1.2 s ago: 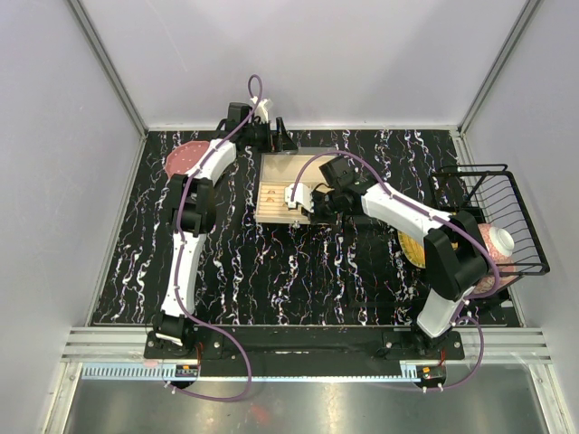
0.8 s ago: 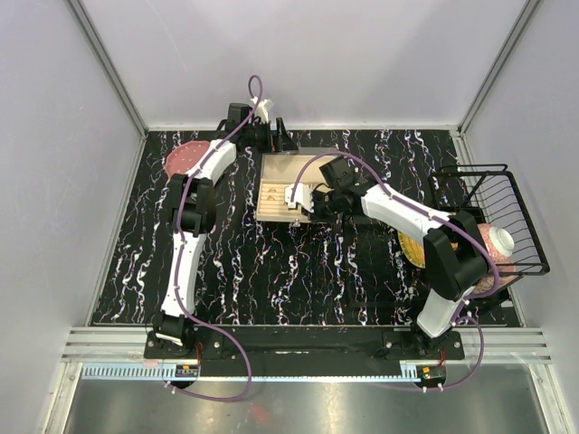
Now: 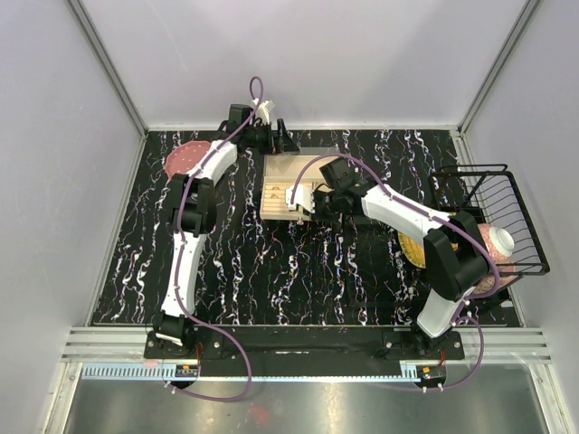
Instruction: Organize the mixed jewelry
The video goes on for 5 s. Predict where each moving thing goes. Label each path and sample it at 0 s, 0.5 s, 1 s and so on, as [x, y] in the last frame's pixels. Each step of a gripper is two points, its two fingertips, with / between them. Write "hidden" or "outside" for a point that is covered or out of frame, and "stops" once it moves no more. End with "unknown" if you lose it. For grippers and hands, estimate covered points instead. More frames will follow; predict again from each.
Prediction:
beige jewelry box with clear lid: [300, 187] [301, 186] [302, 185] [303, 182] [305, 179] stops
robot's left gripper: [285, 150]/[300, 149] [285, 150]/[300, 149] [285, 150]/[300, 149] [285, 150]/[300, 149] [287, 152]/[301, 151] [288, 153]/[302, 151] [289, 154]/[302, 153] [289, 155]/[303, 153] [288, 154]/[302, 152] [269, 139]/[284, 137] [224, 115]/[248, 117]
robot's right gripper: [317, 217]/[317, 217] [317, 214]/[317, 214] [318, 210]/[318, 210] [319, 204]/[318, 202] [314, 190]/[314, 180] [317, 203]/[317, 194] [317, 213]/[318, 206] [313, 196]/[314, 189] [314, 195]/[316, 187] [315, 187]/[328, 165] [334, 154]/[363, 134]

